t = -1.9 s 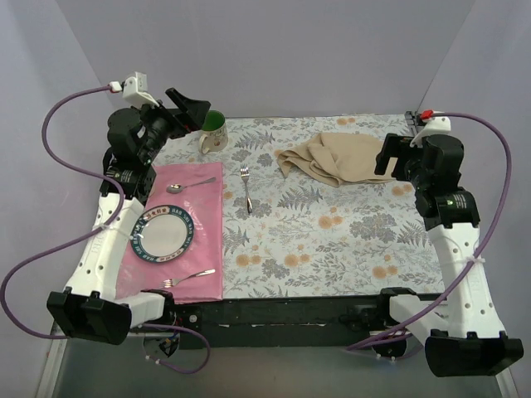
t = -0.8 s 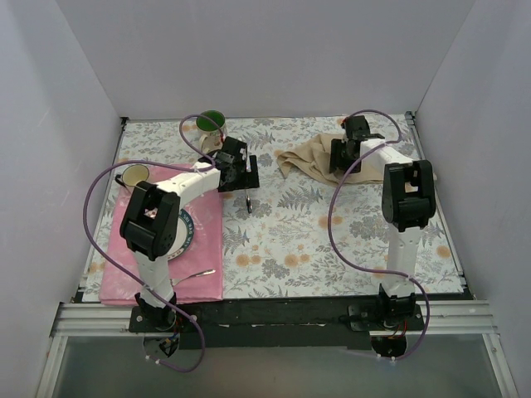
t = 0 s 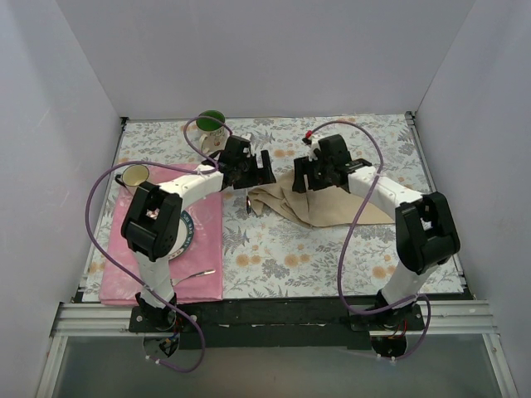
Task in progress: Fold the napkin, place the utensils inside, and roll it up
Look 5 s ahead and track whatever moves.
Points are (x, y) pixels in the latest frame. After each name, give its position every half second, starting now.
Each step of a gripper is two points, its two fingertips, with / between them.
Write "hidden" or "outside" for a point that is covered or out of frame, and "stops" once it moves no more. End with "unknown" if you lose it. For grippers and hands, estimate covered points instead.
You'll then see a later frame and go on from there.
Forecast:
beige cloth napkin: (325, 200) (325, 200) (326, 199) (323, 182) (321, 133) (332, 201) (336, 227) stops
robot's left gripper: (253, 185)/(275, 180) (254, 192)/(271, 189) (264, 190)/(269, 189) (277, 136)/(278, 136) (256, 77)/(258, 78) (299, 99)/(300, 99) (297, 157)/(317, 160) (290, 154)/(309, 158) (278, 189)/(301, 189) (279, 194)/(301, 194) (278, 196)/(300, 197)
robot's right gripper: (294, 188)/(310, 184) (291, 192)/(301, 187) (291, 193)/(295, 191) (329, 147)/(329, 147) (417, 119)/(417, 119) (433, 127)/(433, 127) (413, 170)/(413, 170) (414, 189)/(436, 187) (342, 169)/(362, 176) (335, 183)/(346, 190) (335, 184)/(342, 188)

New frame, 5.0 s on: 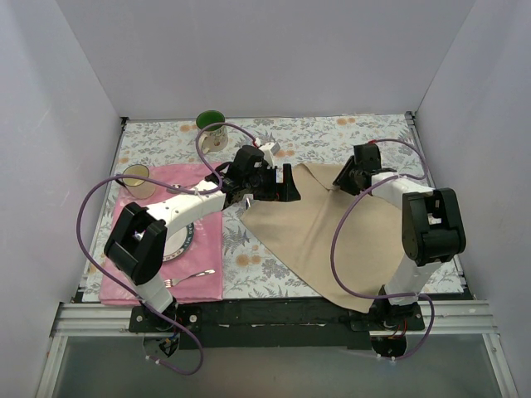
beige cloth napkin: (337, 229) (337, 225) (338, 219) (339, 217) (339, 217) (339, 215) (340, 212) (341, 209) (341, 209) (338, 203) (340, 195)
robot's left gripper: (278, 196)/(300, 197) (278, 196)/(300, 197) (275, 210)/(296, 209) (275, 215)/(296, 214) (275, 216)/(297, 213) (275, 216)/(297, 212) (276, 211)/(300, 208) (301, 193)/(318, 191) (303, 181)/(316, 179) (292, 174)/(304, 170) (281, 182)/(293, 178)
robot's right gripper: (336, 183)/(342, 187) (336, 172)/(336, 172) (323, 125)/(329, 128) (357, 173)/(375, 181) (377, 198)/(385, 202) (378, 184)/(387, 187) (370, 188)/(387, 191) (370, 221)/(374, 222) (371, 225)/(375, 226) (371, 219)/(375, 221) (381, 193)/(388, 194)

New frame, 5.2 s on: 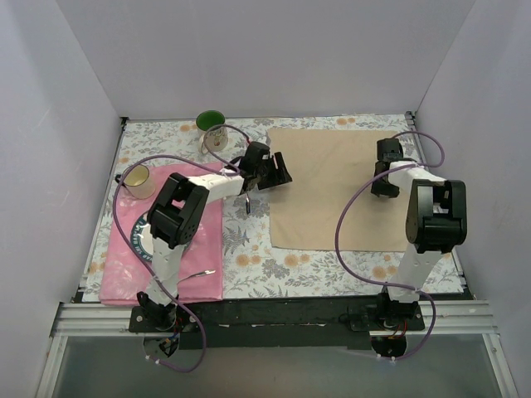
beige cloth napkin: (341, 191) (341, 191) (341, 191) (340, 192) (339, 192) (339, 192) (339, 192) (337, 194) (338, 193) (352, 182) (356, 177)
robot's left gripper: (276, 182)/(291, 178) (292, 159)/(304, 156) (282, 161)/(292, 158) (278, 152)/(296, 147) (216, 148)/(243, 138) (210, 178)/(236, 167) (210, 178)/(237, 167) (211, 178)/(237, 168) (220, 179)/(245, 169) (235, 193)/(260, 185) (242, 193)/(267, 185)
robot's right gripper: (381, 194)/(390, 196) (379, 211)/(382, 212) (390, 226)/(391, 227) (363, 212)/(375, 213) (286, 246)/(296, 237) (270, 250)/(277, 242) (269, 253)/(276, 245) (272, 251)/(272, 251) (300, 221)/(300, 221) (360, 158)/(360, 158) (374, 139)/(374, 139)

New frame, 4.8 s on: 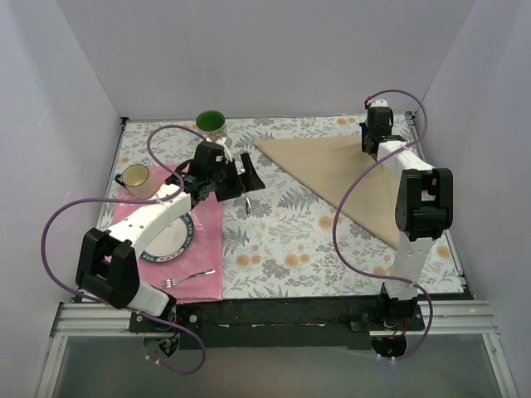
robot's left gripper: (240, 194)/(264, 185) (247, 188)/(272, 179) (249, 183)/(273, 175) (250, 183)/(274, 174) (251, 181)/(274, 172) (284, 152)/(288, 150) (284, 142)/(288, 141) (269, 145)/(274, 144) (268, 141)/(274, 140) (260, 139)/(264, 138) (266, 132)/(270, 131)
robot's right gripper: (372, 144)/(372, 144) (374, 132)/(374, 132) (383, 129)/(383, 129) (378, 128)/(378, 128) (368, 130)/(385, 130) (361, 152)/(376, 156) (360, 182)/(373, 187) (383, 207)/(396, 214) (402, 216)/(413, 224) (417, 242)/(420, 245) (422, 238)/(426, 242)

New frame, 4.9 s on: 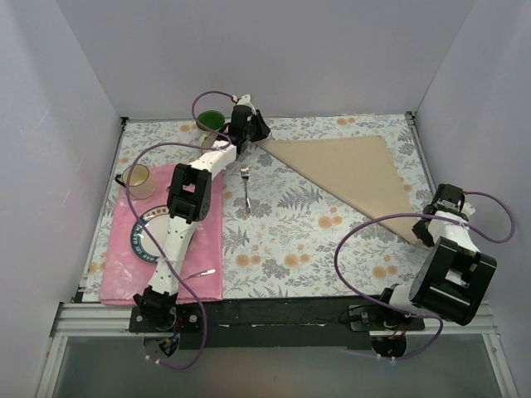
silver fork: (246, 189) (246, 189) (246, 189) (246, 189) (246, 189) (246, 189) (246, 189) (247, 189) (260, 186) (295, 188) (329, 189)
robot's left gripper: (266, 131)/(270, 130) (263, 143)/(265, 143) (259, 143)/(261, 142) (276, 148)/(282, 147) (292, 166)/(303, 164) (207, 137)/(235, 123) (183, 169)/(210, 151) (174, 171)/(201, 151) (181, 169)/(209, 152) (227, 173)/(252, 165) (233, 174)/(256, 166)
robot's right gripper: (422, 238)/(425, 242) (424, 246)/(428, 250) (428, 249)/(431, 253) (399, 206)/(410, 212) (317, 183)/(333, 184) (250, 173)/(269, 168) (236, 193)/(249, 188) (244, 191)/(250, 189) (267, 179)/(267, 179) (340, 178)/(340, 178) (338, 189)/(338, 189)

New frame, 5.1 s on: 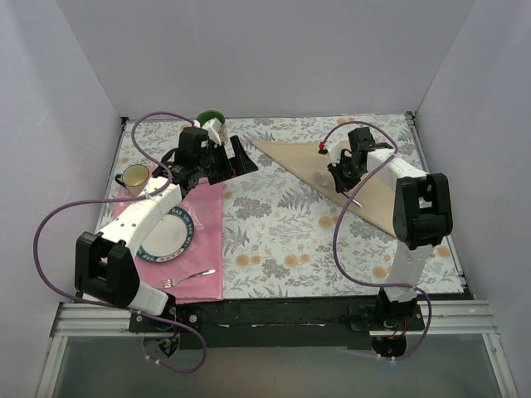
robot's left gripper: (233, 175)/(257, 167) (233, 175)/(257, 167) (233, 175)/(257, 167) (245, 180)/(267, 170) (249, 175)/(271, 166) (249, 174)/(271, 166) (249, 174)/(271, 166) (253, 168)/(273, 158) (251, 163)/(266, 154) (254, 150)/(264, 141) (256, 146)/(257, 145)
robot's right gripper: (338, 190)/(338, 190) (337, 192)/(337, 192) (337, 193)/(337, 193) (332, 188)/(337, 184) (331, 189)/(335, 185) (333, 192)/(335, 190) (334, 191)/(334, 191) (333, 185)/(342, 179) (347, 171)/(359, 169) (349, 177)/(361, 175) (351, 174)/(364, 172)

